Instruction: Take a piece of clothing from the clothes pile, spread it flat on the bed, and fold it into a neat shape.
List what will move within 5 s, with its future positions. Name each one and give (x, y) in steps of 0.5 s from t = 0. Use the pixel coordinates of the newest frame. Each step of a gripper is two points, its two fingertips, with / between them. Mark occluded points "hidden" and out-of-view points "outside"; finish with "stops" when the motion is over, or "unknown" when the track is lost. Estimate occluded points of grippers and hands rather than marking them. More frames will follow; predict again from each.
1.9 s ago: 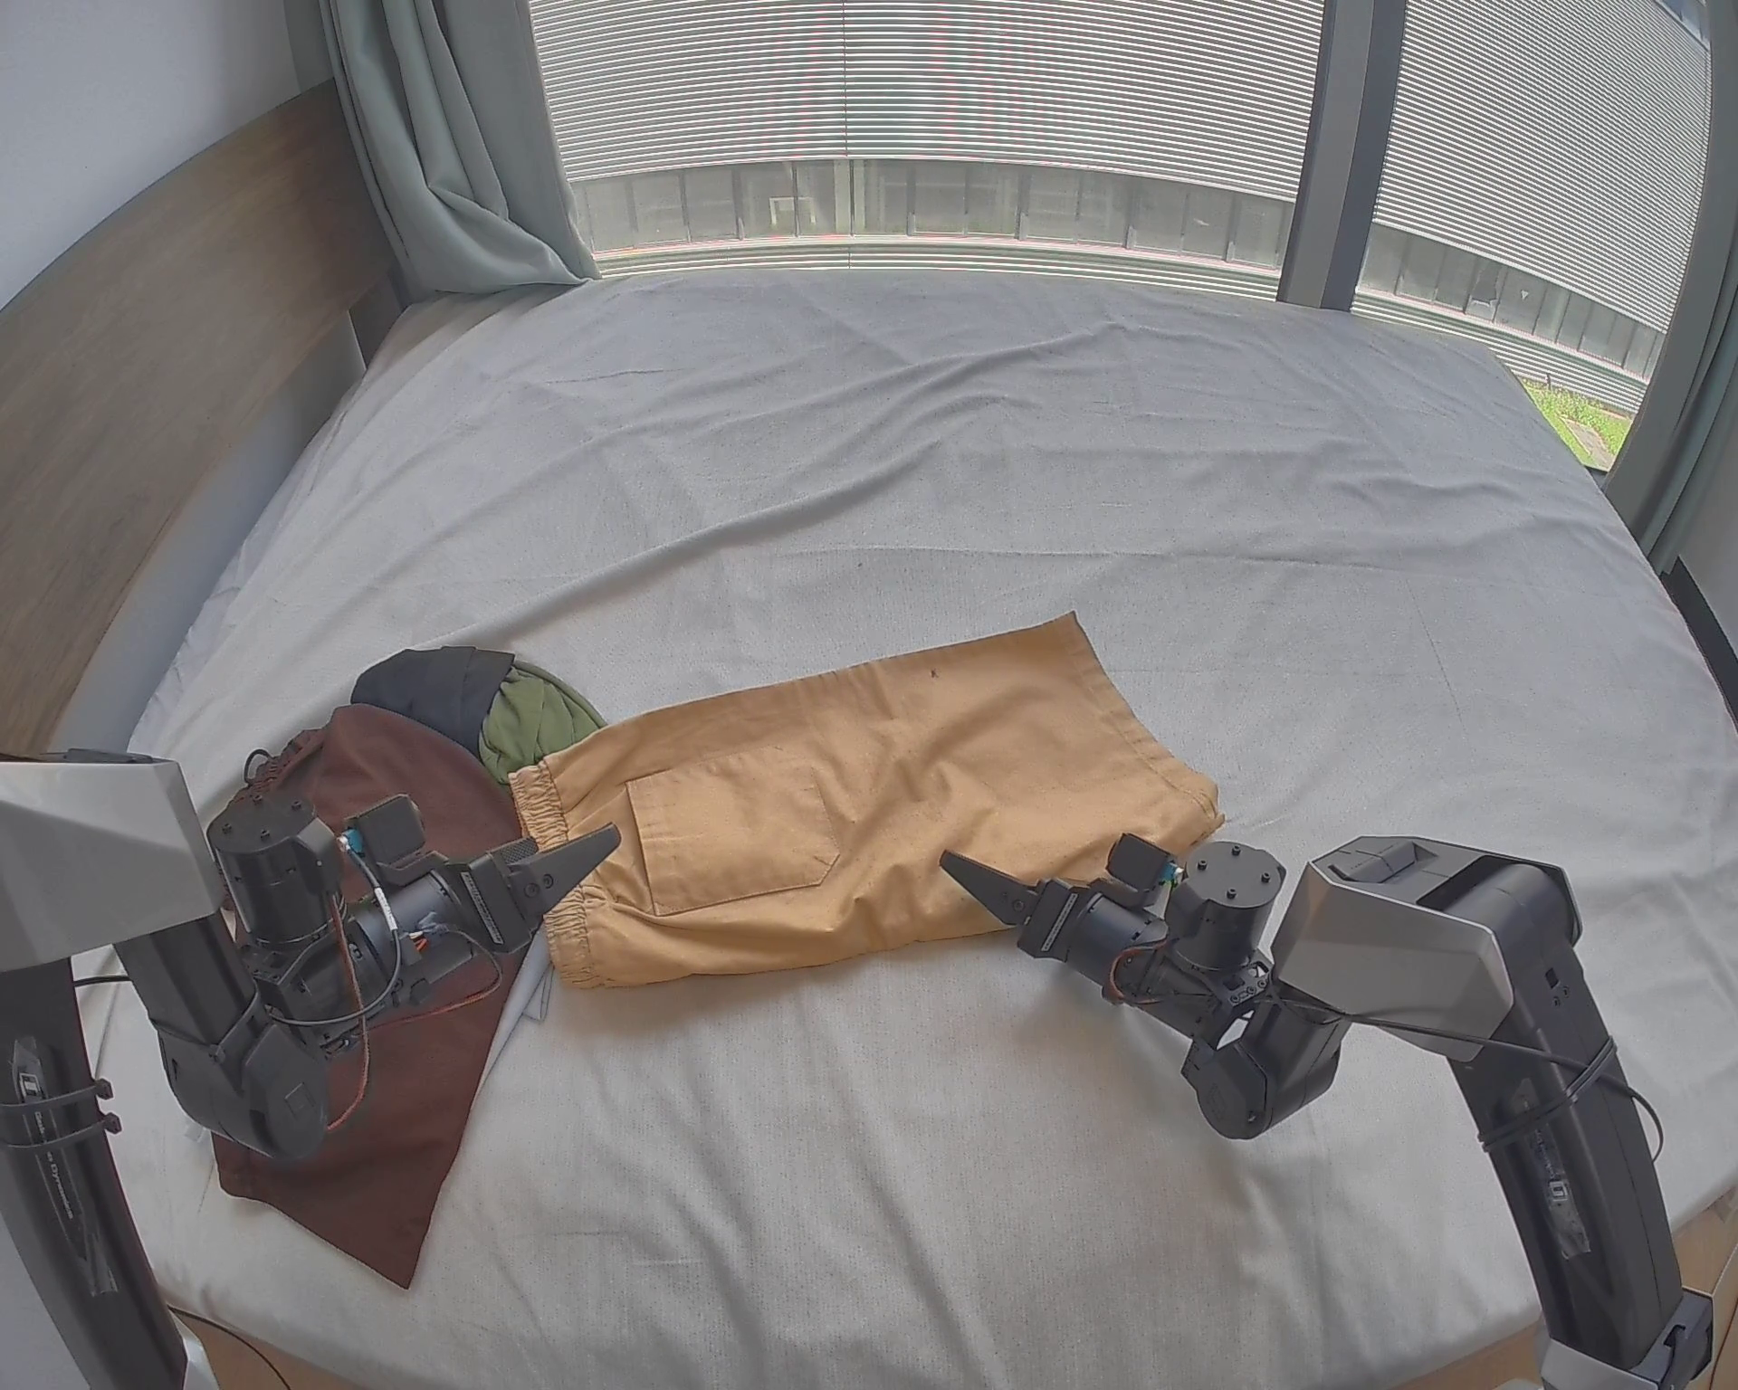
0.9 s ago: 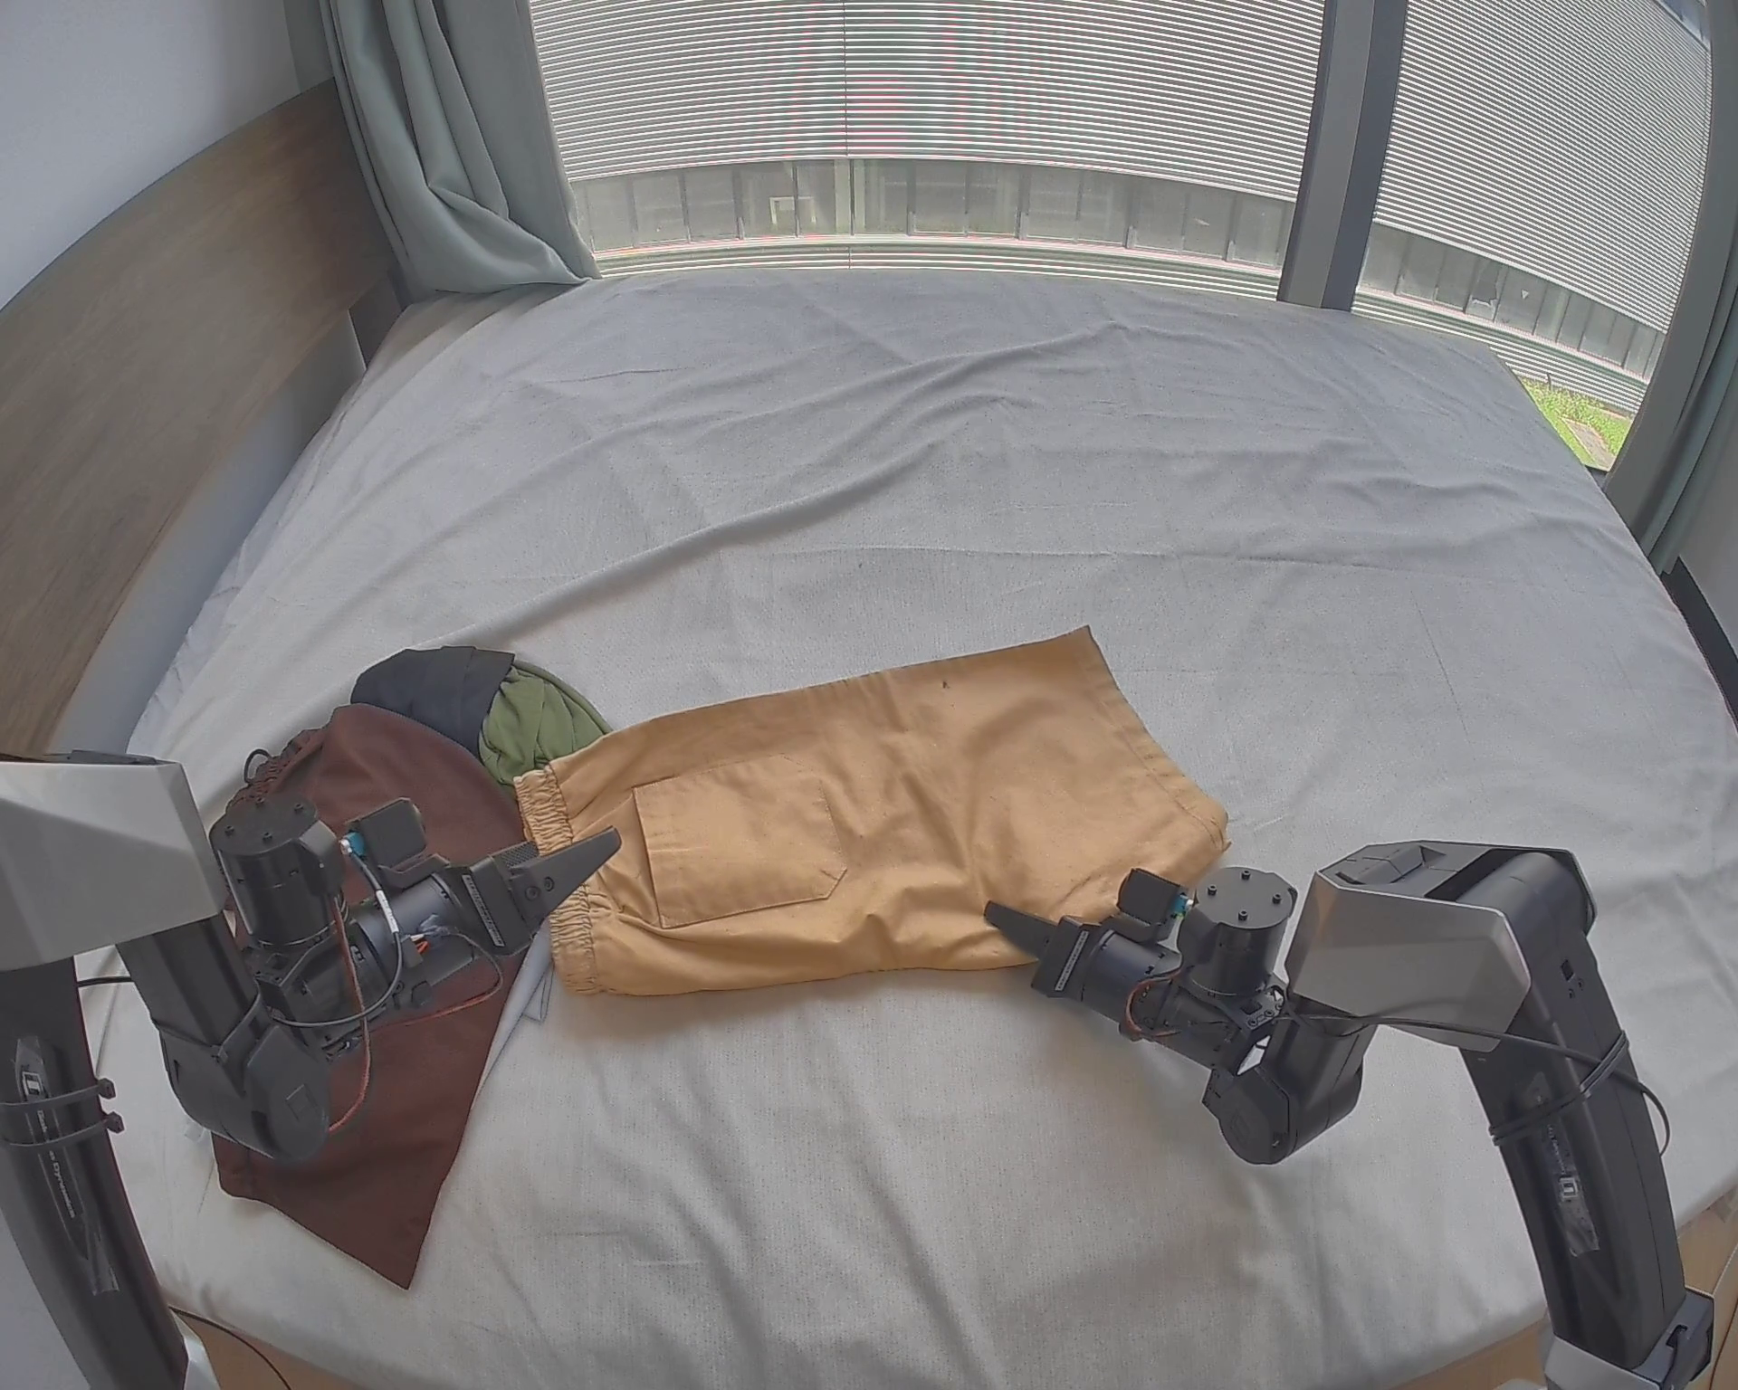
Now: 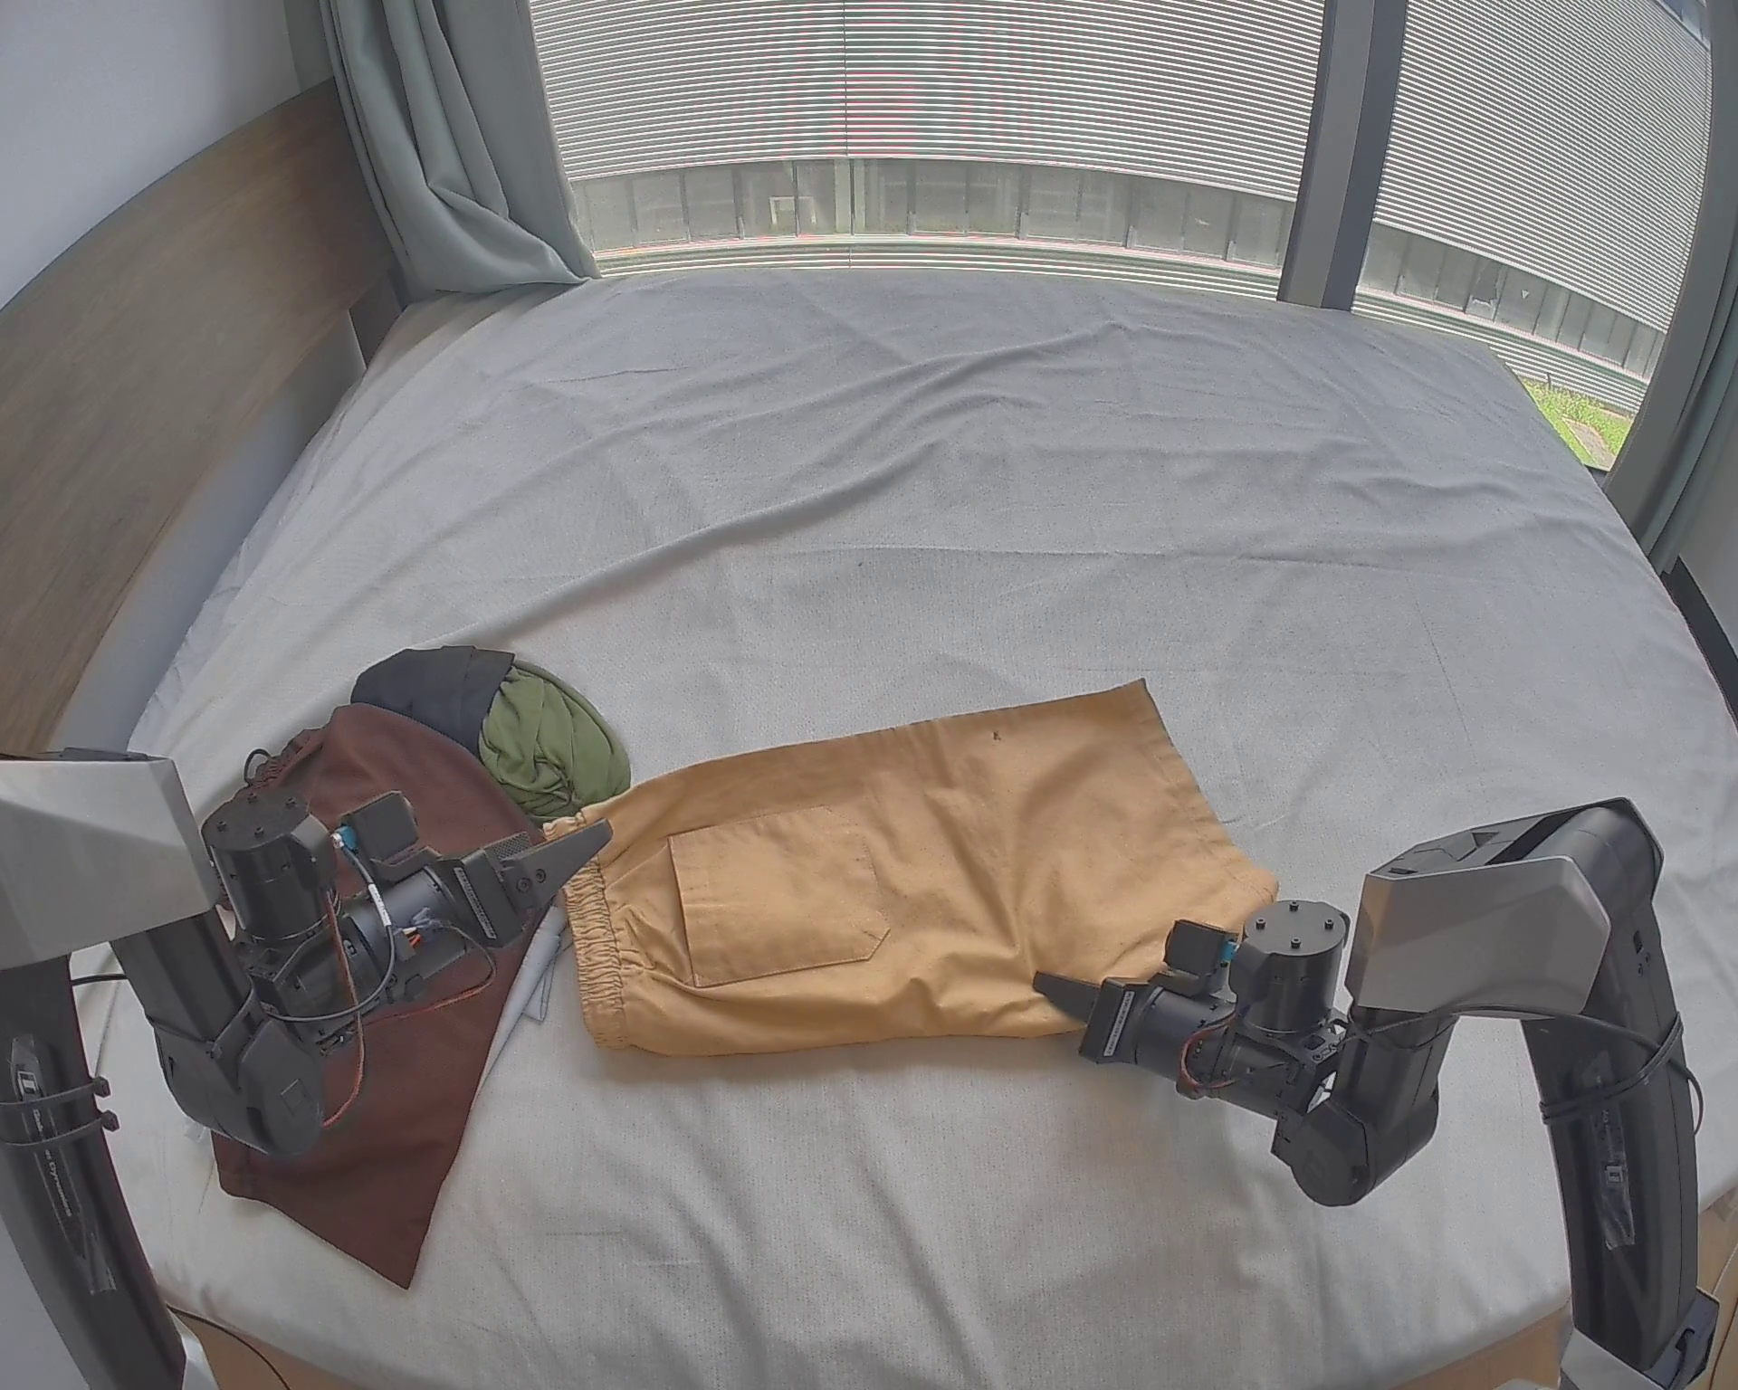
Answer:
tan shorts: (921, 882) (942, 929) (950, 954) (956, 972) stops
robot's right gripper: (1040, 974)/(1046, 975) (1056, 1040)/(1063, 1040) (1067, 1088)/(1074, 1088) (1066, 1095)/(1073, 1094) (1052, 1102)/(1091, 1099) (1053, 1157)/(1145, 1142) (1129, 1099)/(1215, 1077) (1177, 1007)/(1255, 995) (1207, 1032)/(1281, 1025) (1200, 1070)/(1275, 1061) (1194, 1022)/(1268, 1010)

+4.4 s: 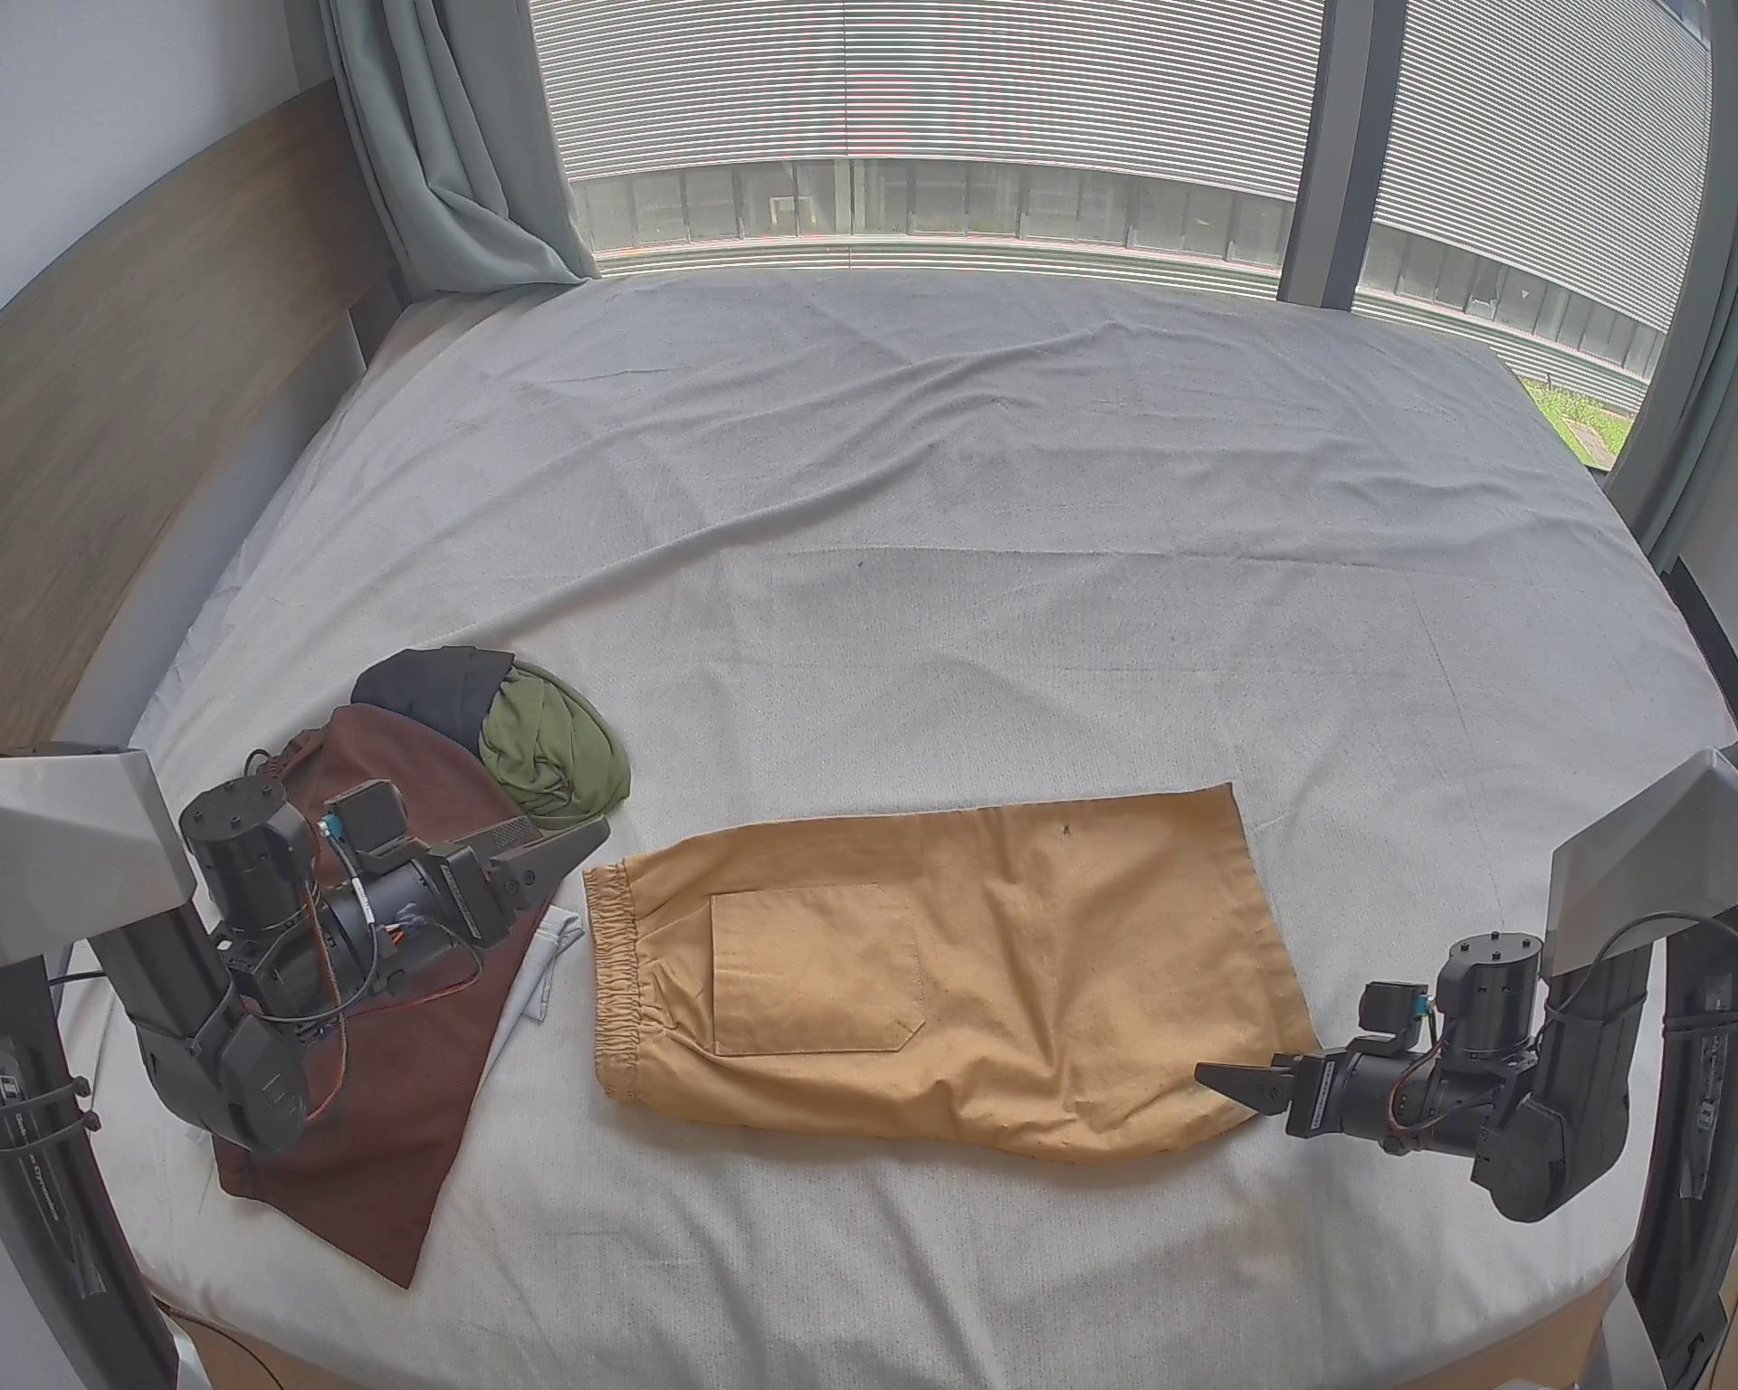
tan shorts: (953, 975) (953, 975) (953, 975) (953, 975) (953, 975) (953, 975) (953, 975) (953, 974) (947, 975) (915, 986) (889, 985)
robot's left gripper: (528, 827)/(604, 831) (533, 844)/(606, 848) (536, 890)/(605, 895) (562, 945)/(631, 945) (579, 973)/(645, 961) (598, 993)/(664, 967) (634, 997)/(695, 953) (662, 989)/(696, 965) (670, 980)/(678, 975) (623, 972)/(630, 969) (587, 951)/(593, 947)
robot's right gripper: (1201, 1067)/(1276, 1059) (1196, 1042)/(1270, 1031) (1186, 978)/(1260, 963) (1174, 972)/(1249, 952) (1165, 983)/(1240, 961) (1158, 993)/(1233, 970) stops

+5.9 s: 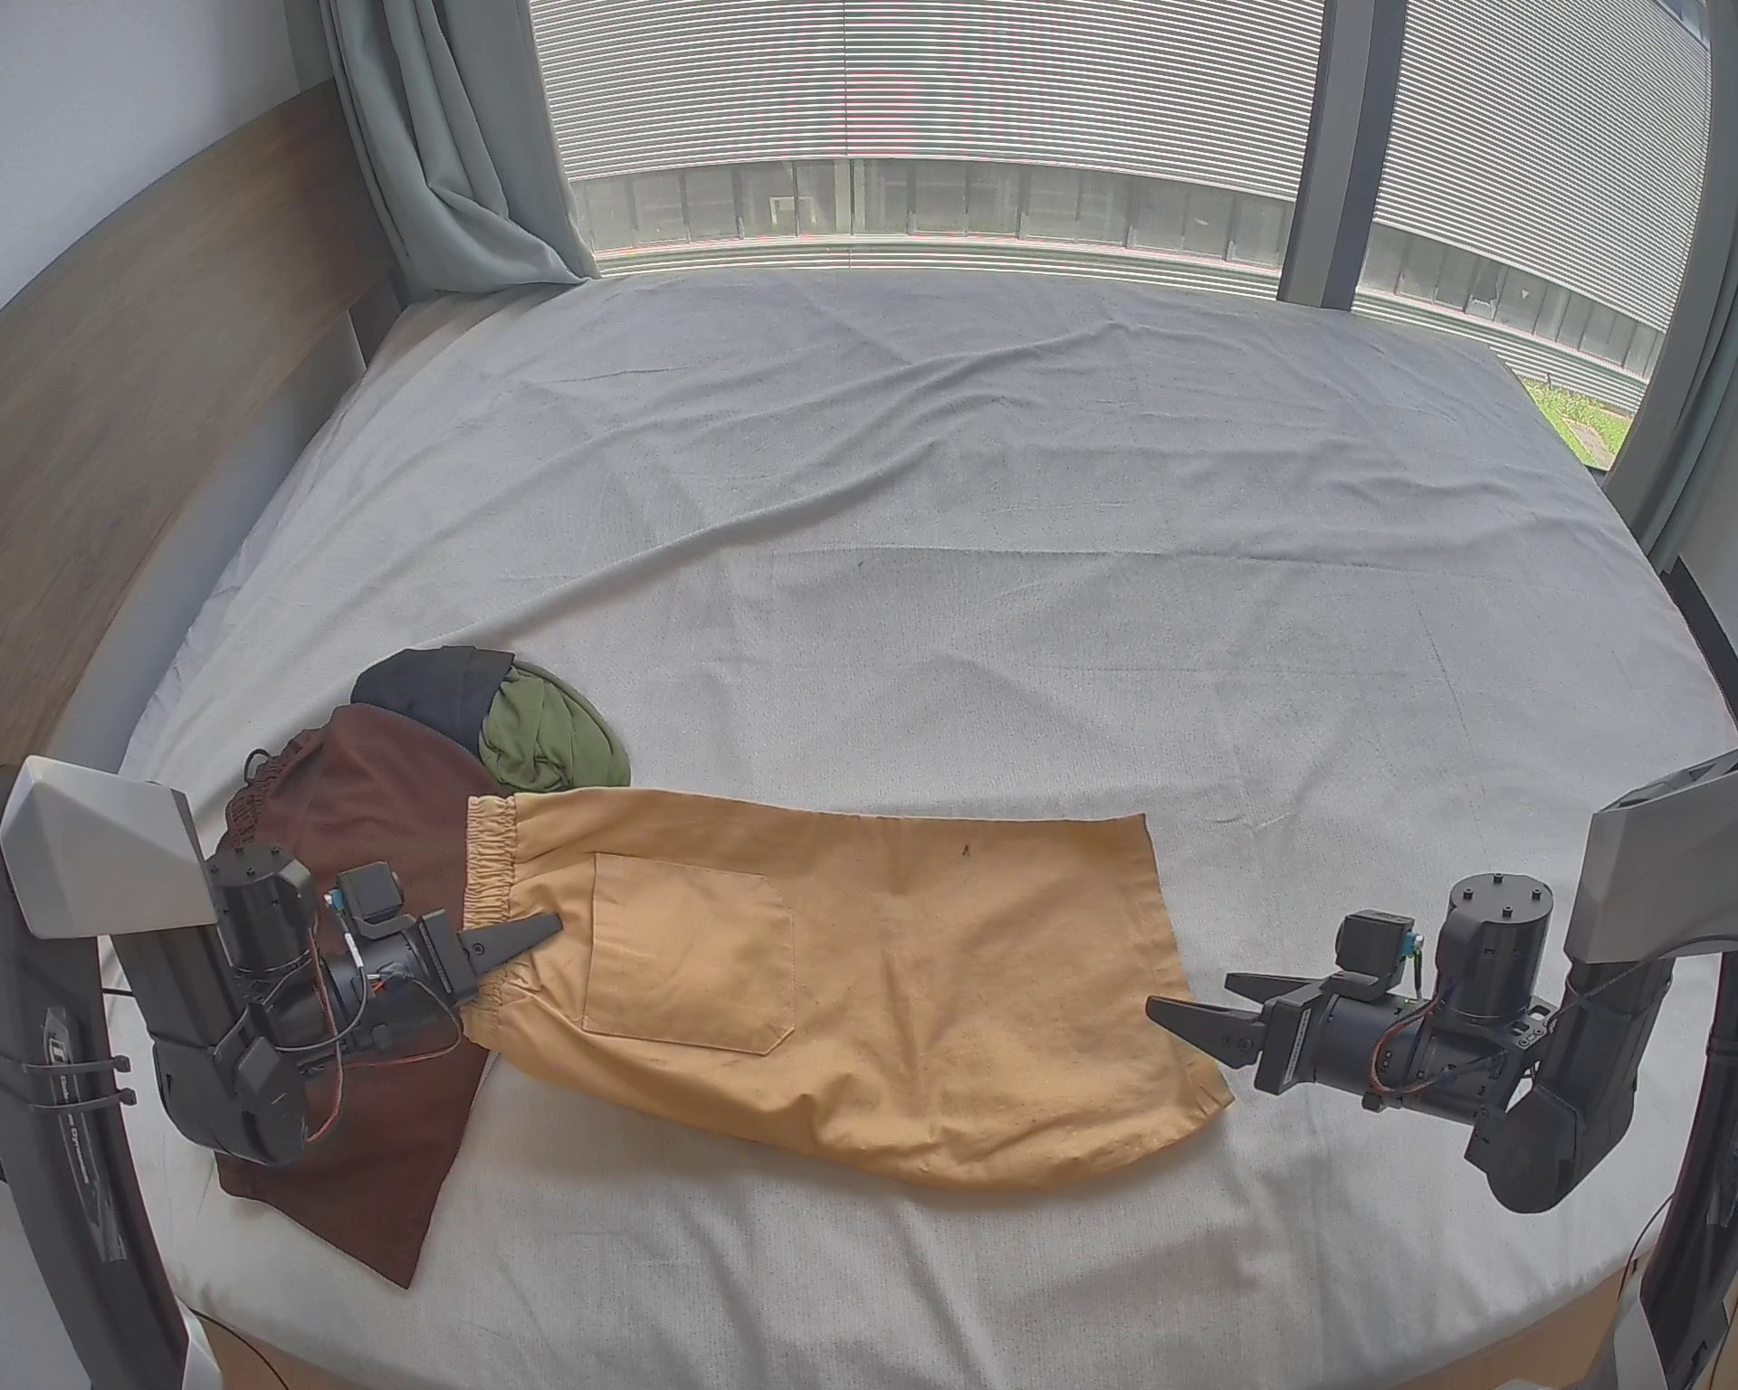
tan shorts: (853, 977) (880, 977) (902, 972) (928, 969) (949, 971) (972, 977) (992, 984) (1007, 992) (1014, 997) stops
robot's left gripper: (554, 928)/(559, 924) (627, 908)/(632, 904) (676, 893)/(682, 889) (750, 882)/(756, 878) (808, 889)/(815, 885) (880, 903)/(888, 899) (941, 923)/(950, 918) (1003, 950)/(1012, 946) (1033, 965)/(1042, 961) (1039, 972)/(1048, 966) (1010, 982)/(1078, 944)
robot's right gripper: (1152, 999)/(1229, 975) (1151, 997)/(1229, 972) (1153, 991)/(1231, 966) (1153, 990)/(1231, 964) (1154, 989)/(1231, 964) (1155, 986)/(1232, 961) (1158, 978)/(1235, 954) (1162, 968)/(1239, 945) stops

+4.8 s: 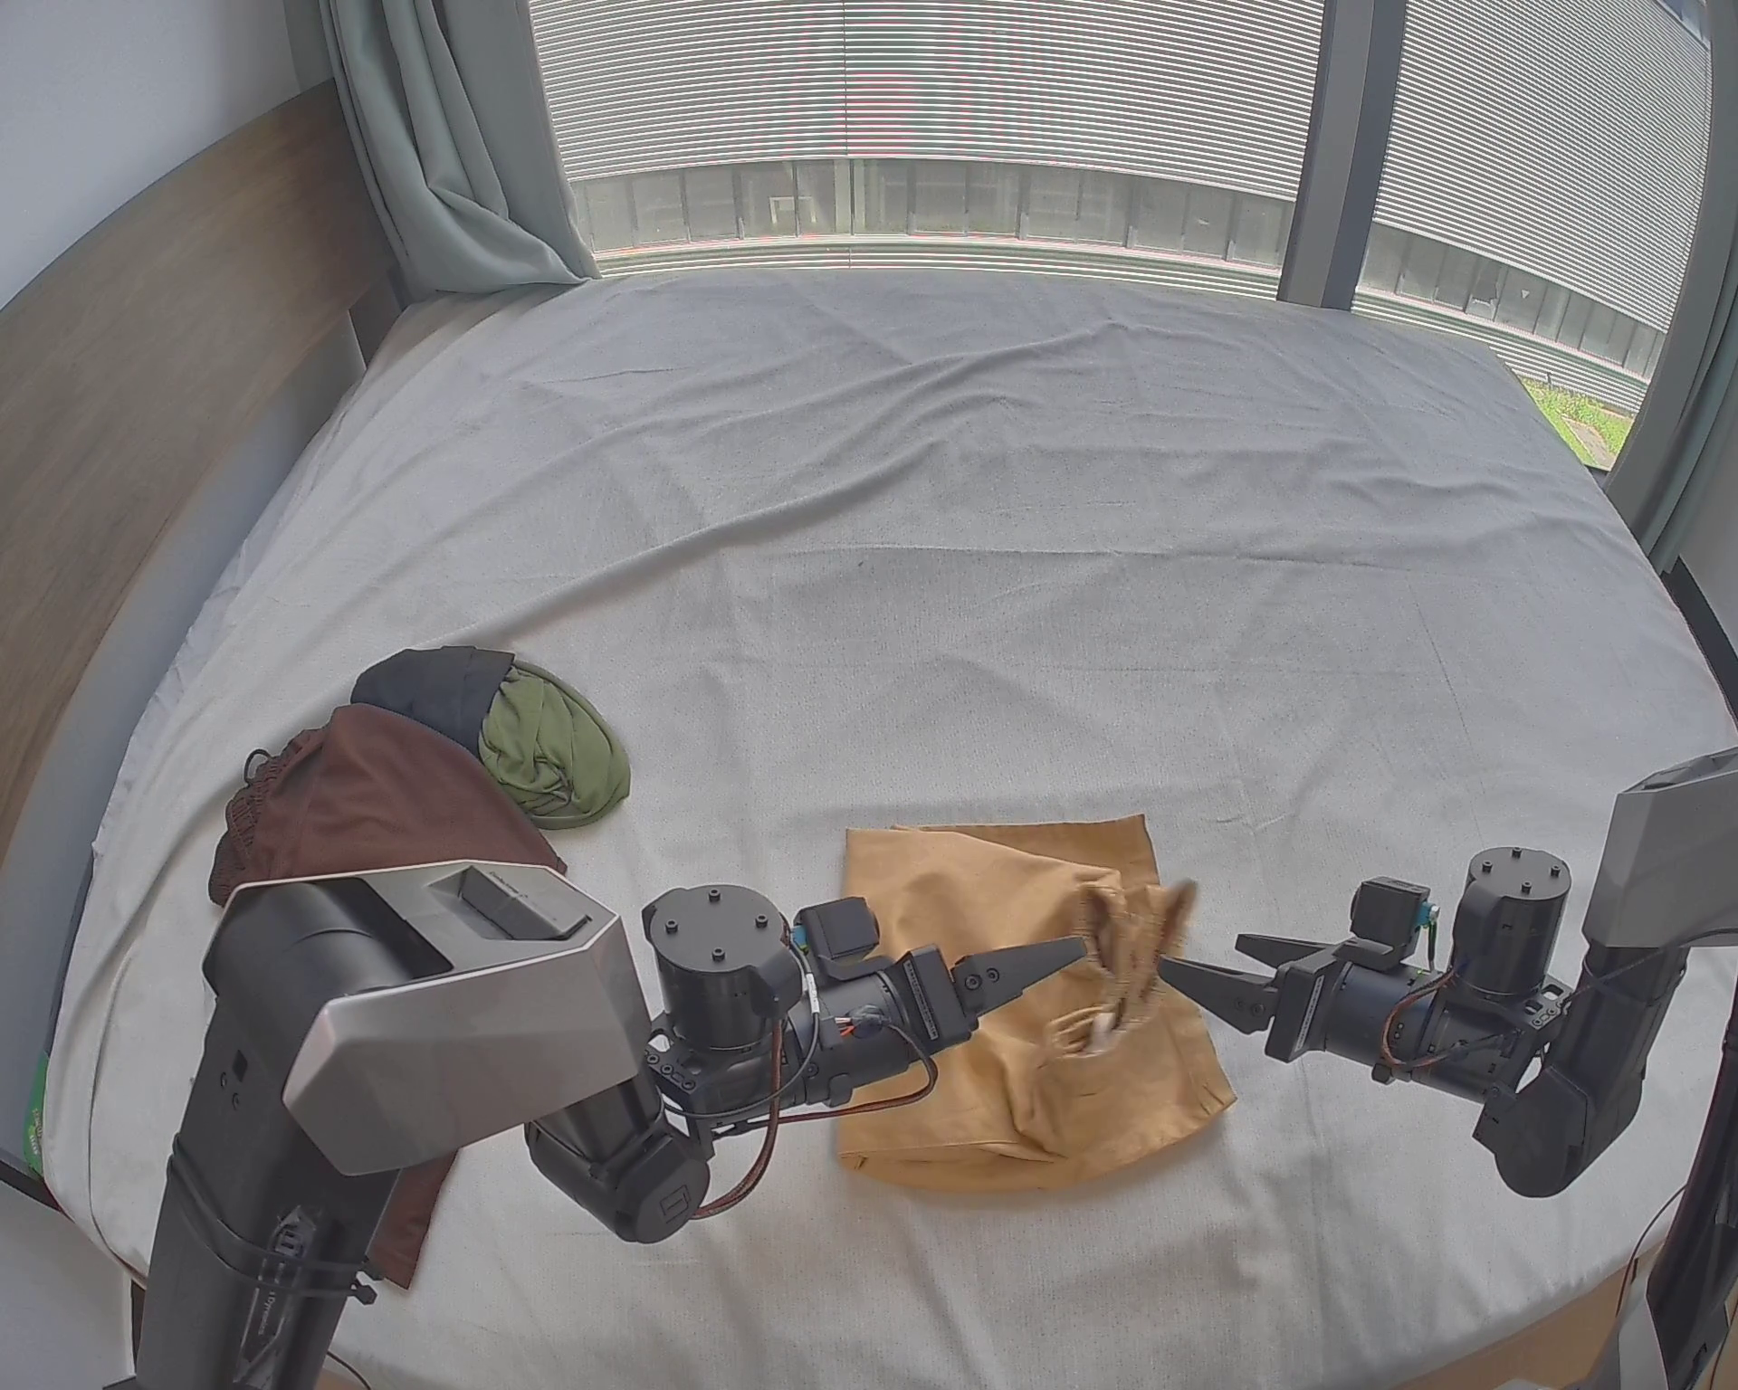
robot's left gripper: (1016, 987)/(1078, 951) (987, 969)/(1055, 930) (863, 946)/(937, 924) (758, 960)/(829, 938) (694, 995)/(764, 992) (645, 976)/(713, 980) (636, 969)/(703, 973) stops
robot's right gripper: (1163, 959)/(1240, 936) (1159, 966)/(1236, 943) (1112, 1023)/(1191, 990) (1088, 1081)/(1168, 1044) (1093, 1091)/(1173, 1055) (1090, 1102)/(1171, 1067) (1089, 1127)/(1170, 1094) (1149, 1089)/(1230, 1046) (1166, 1107)/(1246, 1069) (1125, 1111)/(1202, 1096) (1081, 1088)/(1157, 1080)

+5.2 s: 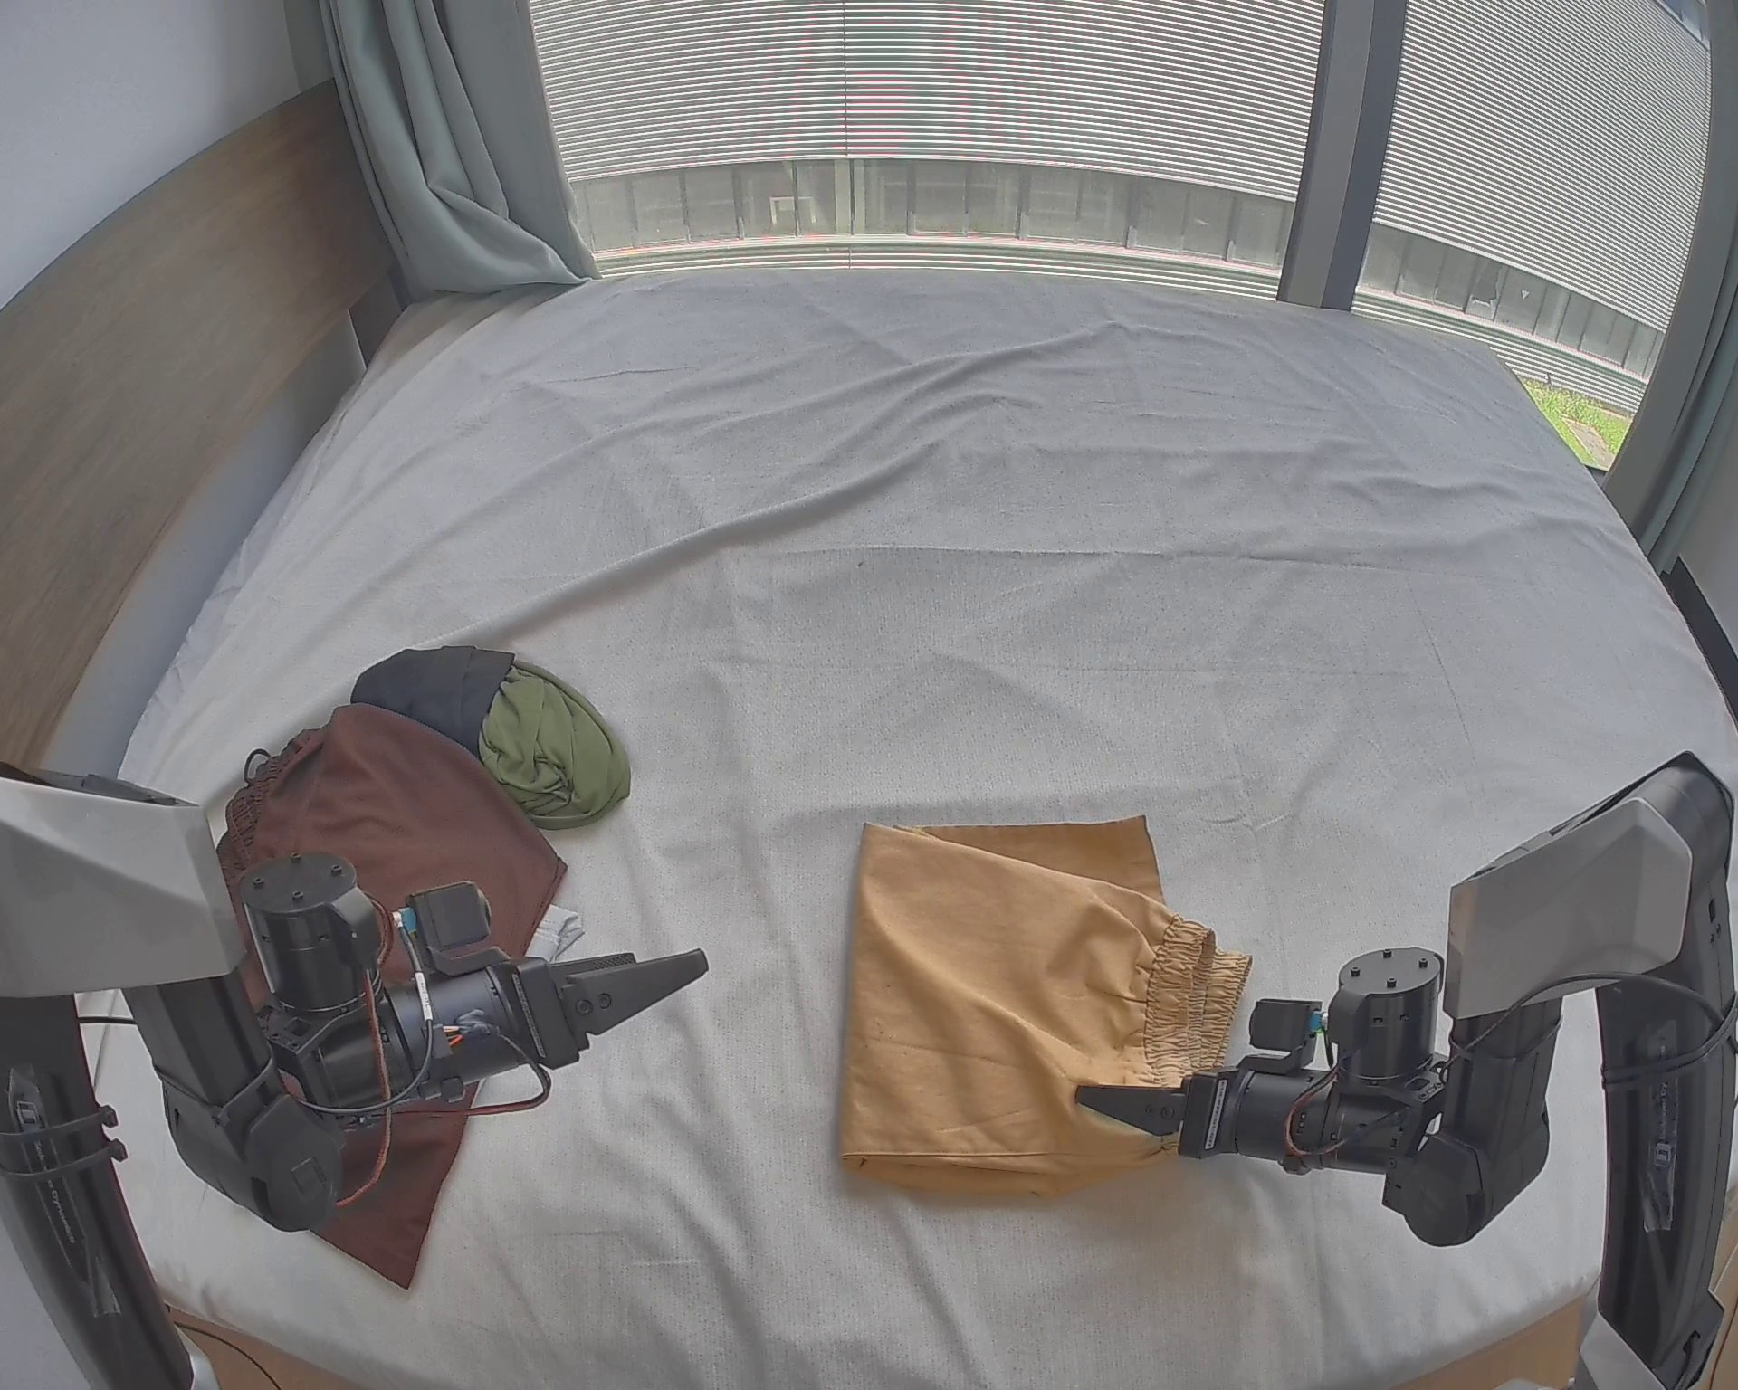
tan shorts: (1024, 1007) (1021, 1005) (1019, 1001) (1010, 986) (997, 932) (983, 857) (969, 782) (980, 703) (953, 646) (959, 646) (960, 628)
robot's left gripper: (634, 963)/(701, 966) (634, 963)/(702, 967) (633, 963)/(701, 968) (619, 934)/(686, 943) (613, 918)/(679, 928) (610, 913)/(676, 923) stops
robot's right gripper: (1081, 1086)/(1156, 1078) (1110, 1080)/(1128, 1078) (1107, 1077)/(1126, 1075) (1074, 1013)/(1092, 1010) (1047, 907)/(1063, 908) (1043, 777)/(1055, 783) (1039, 700)/(1048, 708) (1050, 617)/(1057, 626) (1017, 561)/(1024, 572) (1011, 537)/(1018, 549) (1014, 611)/(1022, 621)

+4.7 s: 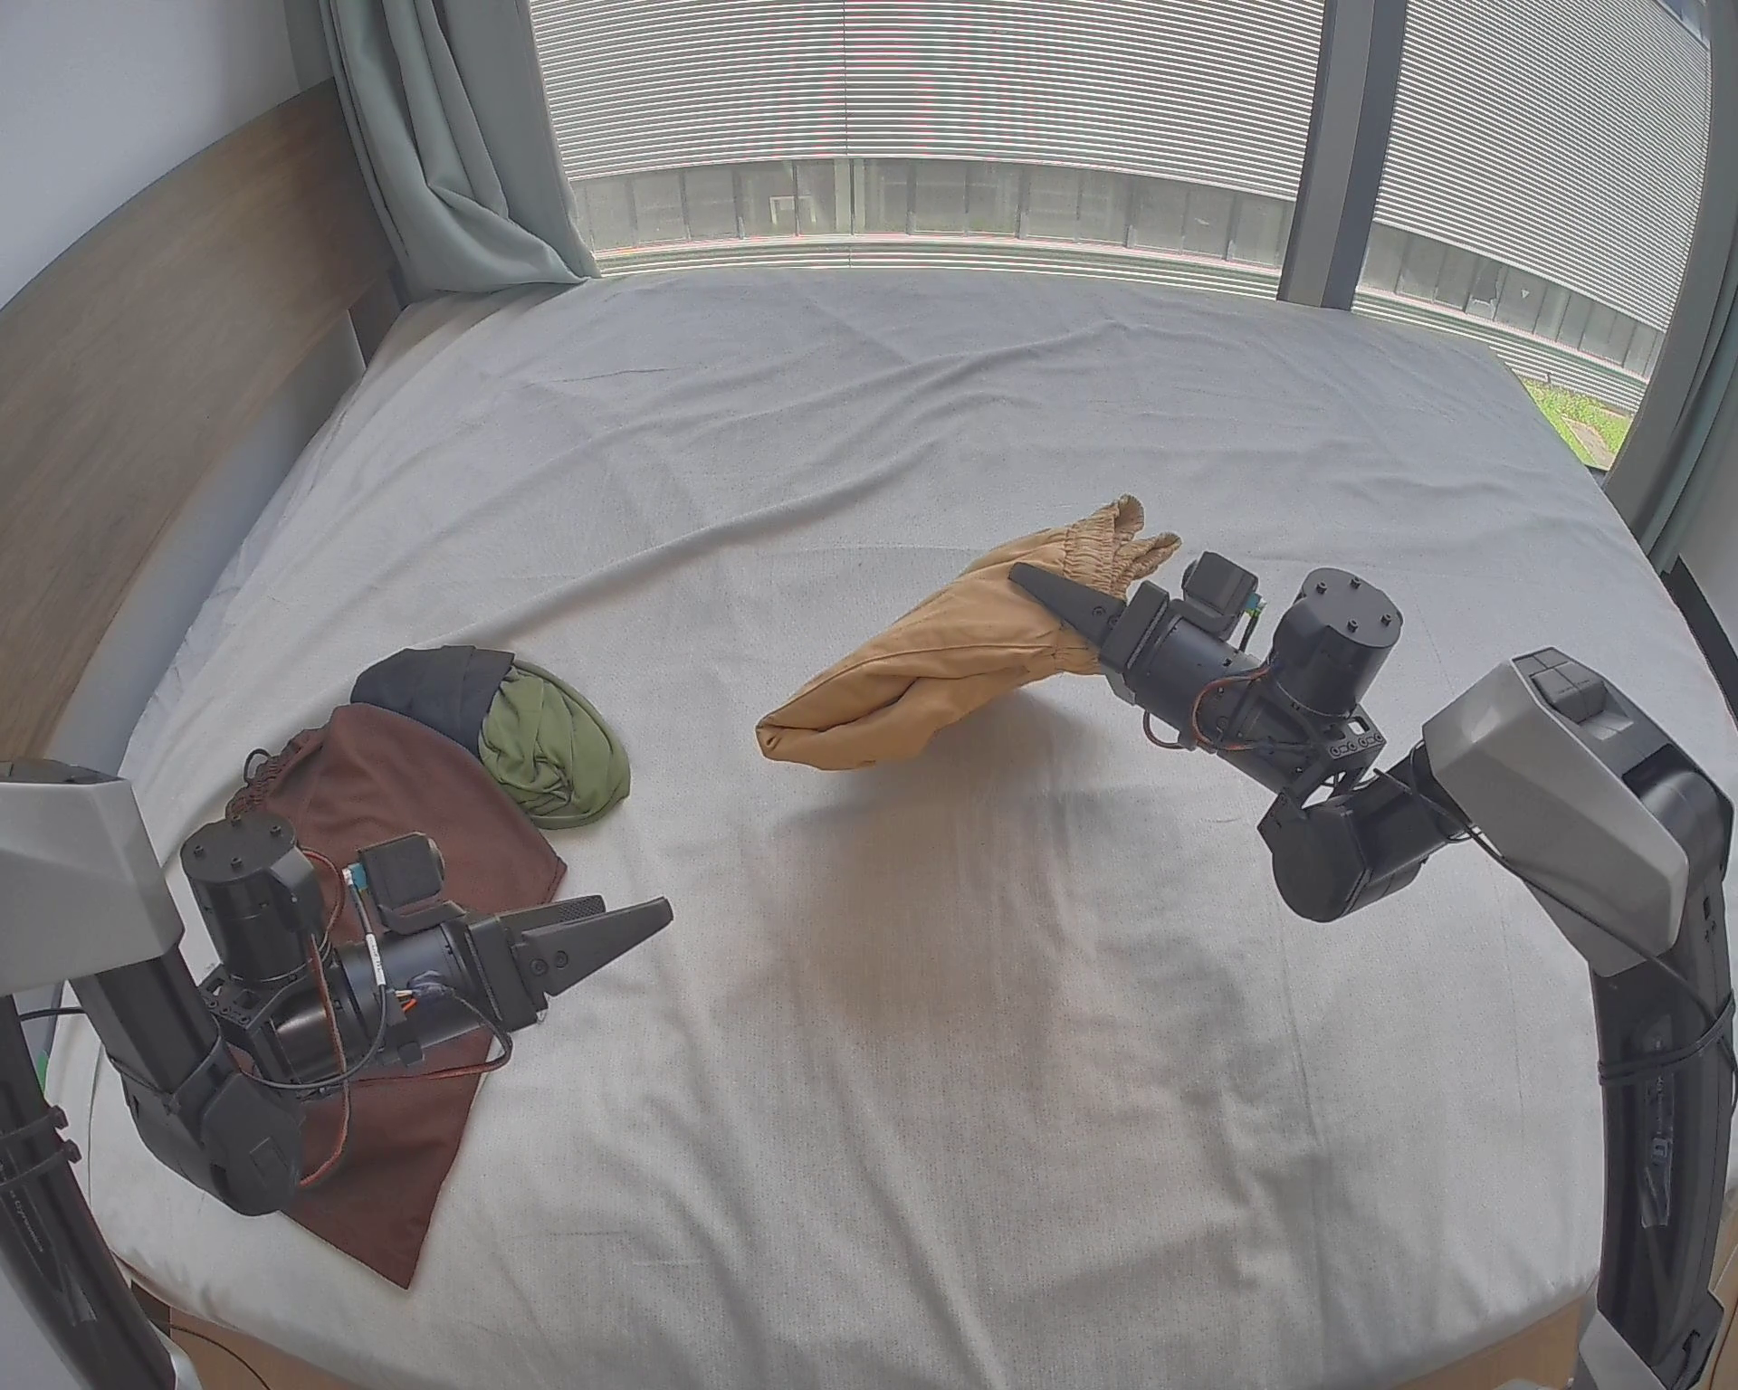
tan shorts: (961, 646) (959, 616) (956, 586) (957, 654) (958, 722) (959, 744) (969, 755) stops
robot's right gripper: (1017, 570)/(1025, 581) (1014, 593)/(1022, 604) (1010, 508)/(1018, 520) (1010, 607)/(1018, 617) (1020, 723)/(1030, 731) (1020, 775)/(1030, 783) (1011, 797)/(1054, 820) (1027, 938)/(1082, 941) (1002, 844)/(1052, 849) (1008, 698)/(1048, 720) (1023, 751)/(1064, 773)

